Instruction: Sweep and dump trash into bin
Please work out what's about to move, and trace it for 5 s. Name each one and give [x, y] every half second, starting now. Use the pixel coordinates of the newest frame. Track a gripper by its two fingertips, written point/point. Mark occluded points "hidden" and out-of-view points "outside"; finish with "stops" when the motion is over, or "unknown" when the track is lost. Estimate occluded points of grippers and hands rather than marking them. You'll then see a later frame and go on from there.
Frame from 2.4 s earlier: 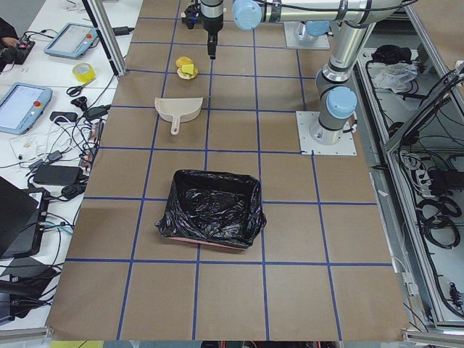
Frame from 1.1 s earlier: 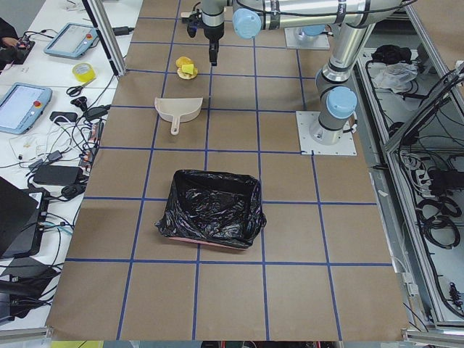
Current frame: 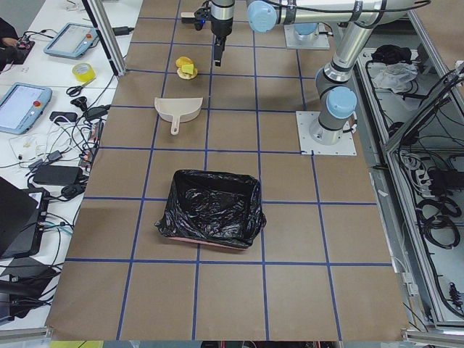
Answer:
beige hand brush: [199, 17] [199, 17] [199, 17] [199, 17] [199, 17] [199, 16] [199, 16] [196, 20] [193, 24] [193, 32] [194, 41]
robot's left gripper: [218, 66]/[221, 52] [202, 83]/[213, 70] [182, 99]/[201, 91] [169, 107]/[190, 104] [166, 114]/[186, 114] [165, 120]/[184, 119] [166, 123]/[185, 122] [167, 125]/[186, 124] [170, 127]/[183, 126] stops
robot's right gripper: [215, 1]/outside [215, 10]/[214, 1] [218, 15]/[218, 7] [218, 16]/[218, 8] [219, 17]/[219, 11] [219, 17]/[219, 12] [219, 16]/[219, 14] [217, 16]/[218, 14] [214, 24]/[214, 21] [214, 36]/[215, 33] [218, 47]/[219, 44]

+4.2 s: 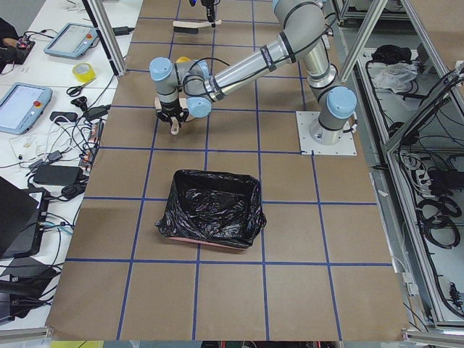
beige hand brush: [192, 26] [194, 35] [195, 44] [196, 54] hidden hidden hidden hidden hidden hidden [187, 50]
robot's right gripper: [213, 28]/[214, 26] [216, 40]/[216, 38] [219, 50]/[220, 47] [219, 57]/[220, 54] [214, 68]/[215, 65] [212, 79]/[214, 76] [211, 89]/[213, 86] [212, 97]/[214, 94] [213, 100]/[214, 97] [212, 92]/[213, 89] [210, 67]/[212, 64]

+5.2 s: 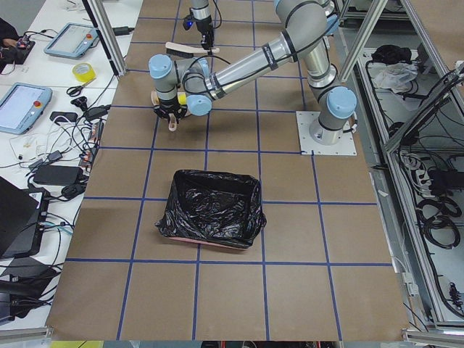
beige dustpan: [175, 106] [184, 119] [193, 133] [202, 146] [229, 175] [233, 190] [231, 201] [229, 212] [227, 215] [224, 219] [221, 222]
beige hand brush: [187, 50] [190, 38] [193, 26] [196, 14] [198, 12] [198, 13] [198, 14] stops
yellow sponge: [182, 99] [193, 113] [203, 127] [214, 141] [240, 171] [242, 186] [238, 196] [234, 207] [232, 207] stops
orange oval bread roll: hidden hidden hidden hidden hidden hidden hidden [219, 189] [215, 191] [211, 193] [207, 195]
pale curved croissant: [181, 105] [191, 120] [201, 135] [211, 150] [235, 181] [236, 195] [232, 204] [228, 213] stops
robot's left gripper: [170, 123]/[177, 123] [168, 134]/[176, 134] [173, 152]/[181, 152] [192, 173]/[201, 174] [213, 201]/[223, 203] [212, 224]/[222, 228] [201, 220]/[210, 225] [194, 226]/[203, 231] [189, 230]/[198, 235] stops
robot's right gripper: [210, 55]/[212, 52] [212, 31]/[213, 29] [214, 19]/[215, 17] [217, 15]/[217, 13] [218, 13]/[218, 11] [218, 16]/[219, 13] [219, 16]/[219, 14] [219, 17]/[219, 14] [218, 17]/[219, 13] [214, 7]/outside outside

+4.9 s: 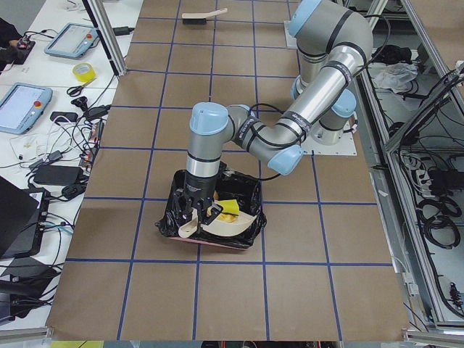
beige dustpan: [222, 222] [219, 220] [217, 219] [215, 217] [211, 194] [208, 169] [204, 144] [195, 119] [185, 96] [181, 86] [176, 89]
yellow sponge: [228, 207] [233, 204] [237, 201] [242, 198] stops
pale curved croissant: [225, 216] [229, 213] [233, 210] [237, 208] stops
robot's left gripper: [189, 227]/[198, 232] [186, 220]/[196, 224] [188, 214]/[198, 218] [187, 211]/[198, 215] [185, 203]/[195, 207] [183, 182]/[193, 186] [183, 160]/[192, 163] [178, 131]/[187, 132] [177, 112]/[186, 112] [175, 103]/[183, 103] [167, 105]/[175, 106]

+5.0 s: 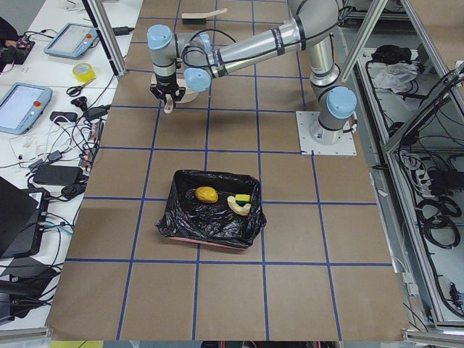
beige dustpan: [175, 89] [176, 94] [177, 100] [179, 102] [180, 103] stops
robot's left gripper: [167, 106]/[174, 106] [163, 110]/[170, 111] [164, 115]/[170, 116] [165, 115]/[172, 117] [166, 117]/[173, 118] [167, 119]/[173, 120] [166, 119]/[174, 121] [164, 115]/[177, 116] [167, 102]/[181, 99] [179, 85]/[193, 77] [194, 68]/[205, 55]

